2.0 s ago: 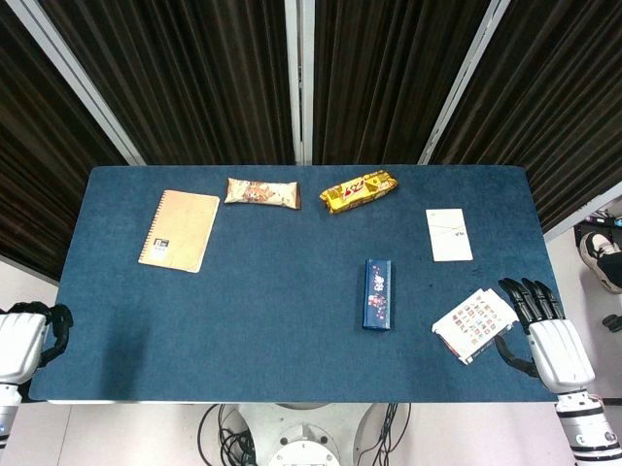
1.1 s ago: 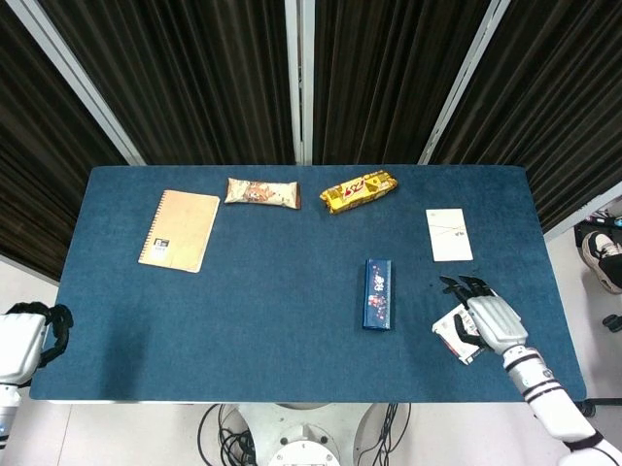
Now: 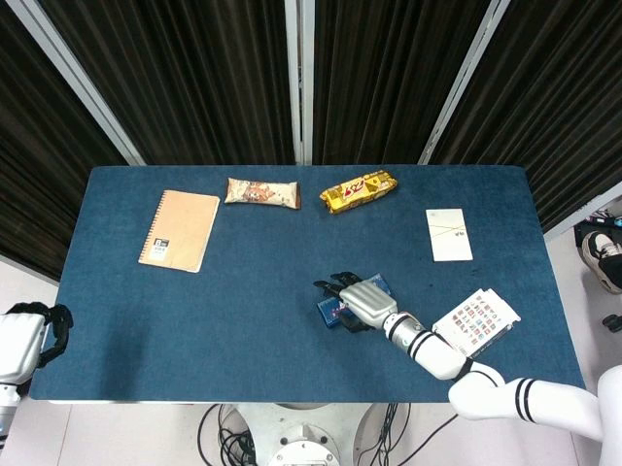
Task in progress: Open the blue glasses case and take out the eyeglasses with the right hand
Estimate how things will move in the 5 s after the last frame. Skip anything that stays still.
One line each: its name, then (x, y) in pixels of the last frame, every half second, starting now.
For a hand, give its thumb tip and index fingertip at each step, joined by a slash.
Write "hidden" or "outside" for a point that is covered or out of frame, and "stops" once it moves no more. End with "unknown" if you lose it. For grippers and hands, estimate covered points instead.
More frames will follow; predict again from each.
blue glasses case: (354, 300) (354, 300) (353, 299) (354, 298) (347, 295) (335, 289) (328, 282) (328, 279) (335, 285) (344, 305) (349, 306)
thin-rimmed eyeglasses: hidden hidden hidden hidden hidden hidden (336, 288) (338, 290) (339, 296) (334, 312) hidden
right robot hand: (341, 316)/(315, 283) (363, 317)/(336, 283) (361, 310)/(340, 286) (363, 308)/(343, 285) (354, 302)/(335, 280) (338, 284)/(318, 257) (335, 270)/(315, 236) (358, 285)/(337, 250) (369, 310)/(343, 278) (338, 335)/(307, 308) (320, 321)/(287, 296)

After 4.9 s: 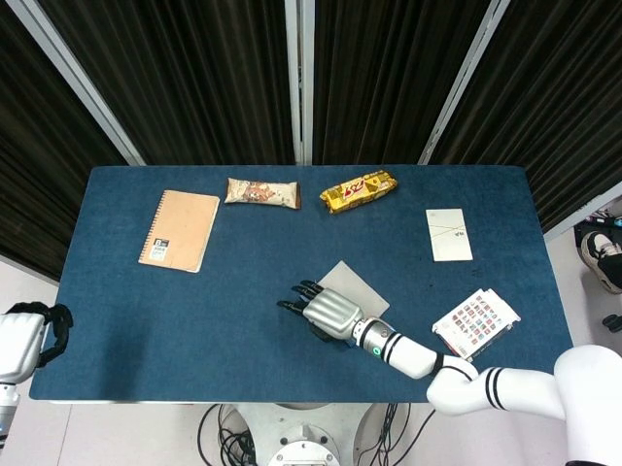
blue glasses case: (344, 305) (368, 308) (377, 310) (356, 308) (338, 300) (335, 295) (336, 296) (336, 287) (336, 277) stops
thin-rimmed eyeglasses: hidden (362, 300) (362, 300) (344, 296) (331, 285) (329, 280) (329, 280) (328, 273) (333, 276) (336, 300) (335, 307)
right robot hand: (313, 327)/(278, 303) (349, 299)/(321, 269) (359, 297)/(333, 261) (338, 297)/(312, 257) (326, 283)/(303, 245) (335, 276)/(320, 252) (339, 275)/(329, 259) (335, 268)/(326, 254) (335, 260)/(326, 248) (334, 259)/(325, 248) (331, 274)/(315, 242)

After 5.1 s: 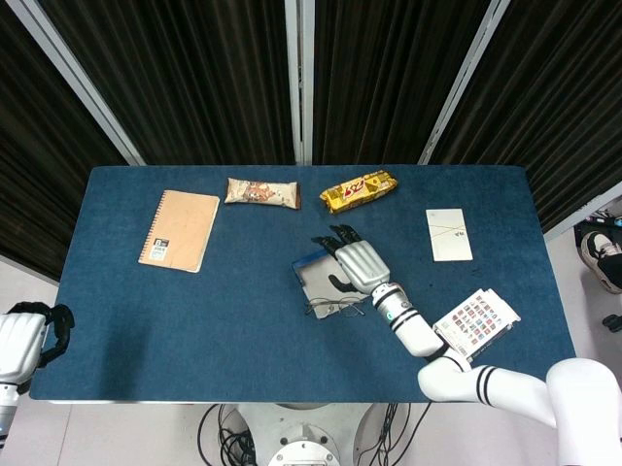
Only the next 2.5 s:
thin-rimmed eyeglasses: (335, 307) (335, 307) (333, 308) (328, 313) (300, 334) (287, 336)
right robot hand: (330, 278)/(313, 240) (342, 308)/(332, 294) (339, 309)/(333, 300) (334, 311)/(328, 306) (311, 326)/(300, 317) (345, 308)/(320, 274)

